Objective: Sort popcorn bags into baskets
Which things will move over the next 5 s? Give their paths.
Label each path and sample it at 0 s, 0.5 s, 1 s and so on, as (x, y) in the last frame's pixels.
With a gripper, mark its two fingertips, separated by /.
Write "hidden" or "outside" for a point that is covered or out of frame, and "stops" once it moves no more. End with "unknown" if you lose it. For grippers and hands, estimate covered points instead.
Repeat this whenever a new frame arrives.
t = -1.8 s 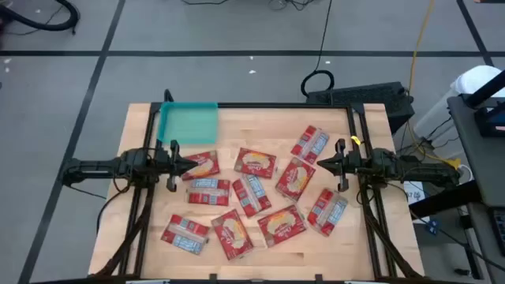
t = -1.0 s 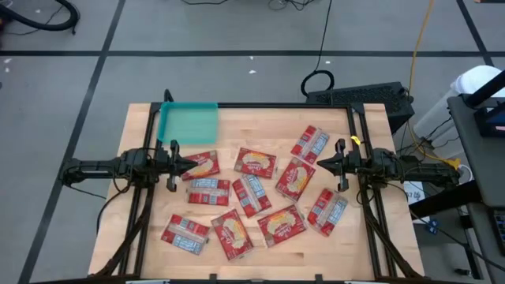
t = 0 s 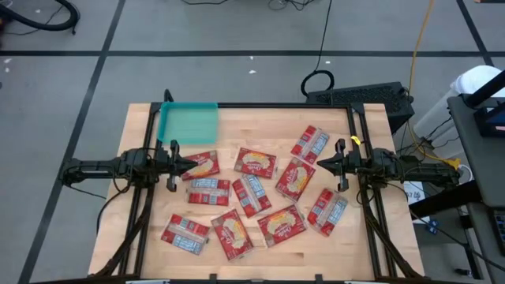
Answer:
robot's right gripper: (316, 164)/(316, 164) (316, 164)/(316, 164) (316, 164)/(316, 164) (316, 164)/(316, 164) (316, 164)/(316, 164) (317, 164)/(317, 164) (319, 157)/(319, 157) (322, 147)/(322, 147) (315, 134)/(315, 134) (294, 135)/(294, 135) (284, 147)/(284, 147)

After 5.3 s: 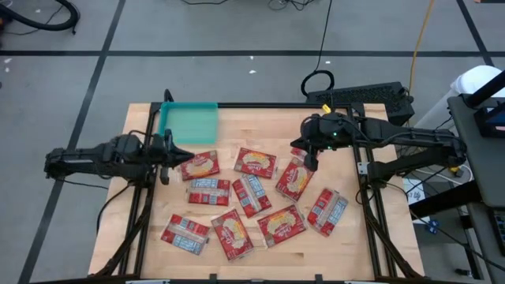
red popcorn bag: (295, 179) (295, 179) (295, 179) (295, 179) (295, 179) (293, 180) (289, 184) (286, 187) stops
robot's left gripper: (195, 155)/(195, 156) (210, 145)/(210, 146) (224, 154)/(224, 155) (229, 156)/(229, 157) (231, 156)/(231, 157) (231, 156)/(232, 157) (231, 152)/(231, 153) (249, 154)/(250, 155) (273, 177)/(273, 177) (281, 191)/(281, 192) (276, 188)/(276, 189)
robot's right gripper: (292, 144)/(292, 144) (299, 148)/(299, 148) (312, 169)/(315, 167) (311, 167)/(319, 166) (308, 167)/(316, 166) (307, 173)/(313, 172) (307, 175)/(308, 175) (294, 173)/(294, 173) (292, 169)/(296, 168) (292, 175)/(297, 173) (292, 179)/(294, 178)

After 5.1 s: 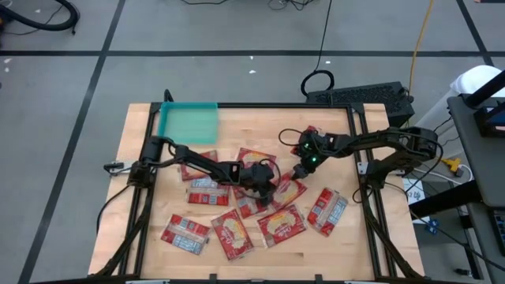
red popcorn bag: (285, 190) (280, 196) (277, 196) (276, 193) (269, 178) (243, 145) (208, 116) (186, 109) (180, 114) (182, 117) (183, 119)
robot's left gripper: (276, 186)/(276, 187) (274, 175)/(276, 177) (267, 178)/(273, 189) (273, 187)/(274, 190) (271, 173)/(271, 173) (238, 137)/(238, 138) (198, 109)/(199, 109) (180, 103)/(181, 103) (177, 104)/(178, 105) (182, 110)/(183, 111) (192, 107)/(193, 108)
robot's right gripper: (291, 179)/(293, 178) (290, 183)/(290, 183) (285, 180)/(285, 180) (283, 178)/(283, 178) (287, 154)/(288, 154) (293, 142)/(293, 141) (292, 139)/(293, 138) (293, 136)/(294, 136) (291, 138)/(292, 138) (291, 137)/(292, 137) (293, 132)/(295, 132)

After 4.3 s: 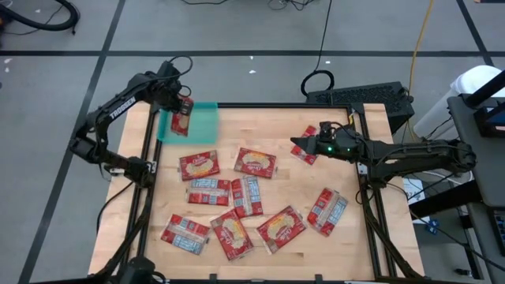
red popcorn bag: (181, 116) (182, 118) (183, 120) (184, 122) (184, 124) (184, 126) (183, 127) (183, 128) (182, 128) stops
robot's left gripper: (179, 110)/(180, 110) (188, 105)/(189, 105) (189, 113)/(190, 113) (176, 112)/(177, 112) (176, 115)/(178, 115) (174, 115)/(179, 117) (183, 118)/(188, 120) (207, 126)/(208, 126) (202, 121)/(203, 121) (188, 120)/(189, 120) (202, 118)/(203, 118)

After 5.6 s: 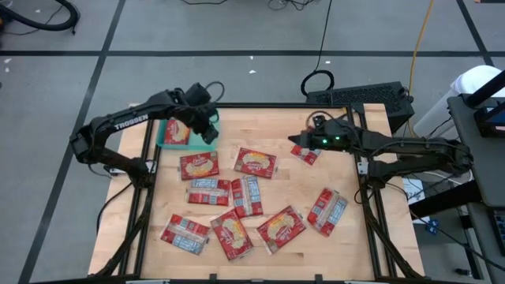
red popcorn bag: (256, 163) (256, 163) (256, 163) (255, 163) (256, 165) (257, 169) (259, 173) (260, 175) (263, 174) (265, 174) (270, 167)
robot's left gripper: (217, 138)/(217, 139) (222, 151)/(222, 151) (213, 173)/(214, 174) (222, 179)/(222, 180) (222, 170)/(223, 171) (222, 160)/(223, 161) (231, 161)/(238, 164) (239, 159)/(248, 169) (235, 172)/(245, 176) (241, 174)/(247, 178) (252, 165)/(252, 165)
robot's right gripper: (287, 139)/(289, 139) (267, 149)/(269, 148) (264, 155)/(266, 149) (265, 157)/(266, 149) (269, 165)/(270, 160) (267, 168)/(267, 168) (270, 168)/(270, 168) (274, 171)/(274, 171) (280, 178)/(280, 178) (281, 180)/(281, 180) (287, 164)/(287, 164)

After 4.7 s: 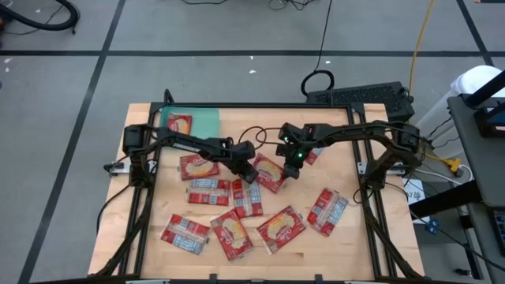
red popcorn bag: (268, 173) (271, 163) (247, 152) (239, 154) (235, 153) (233, 150) (232, 142) (232, 134) (231, 131) (231, 128) (217, 118)
robot's left gripper: (249, 173)/(249, 173) (254, 160)/(255, 160) (247, 151)/(247, 151) (231, 154)/(231, 154) (228, 149)/(228, 149) (225, 133)/(225, 134) (215, 125)/(217, 129) (214, 128)/(218, 132) (217, 128)/(221, 132) (226, 127)/(227, 128) (211, 118)/(212, 118)
robot's right gripper: (282, 177)/(282, 177) (284, 150)/(284, 149) (267, 141)/(267, 134) (251, 136)/(248, 132) (238, 142)/(234, 139) (238, 145)/(238, 145) (238, 135)/(238, 135) (241, 130)/(240, 130) (242, 126)/(242, 126) stops

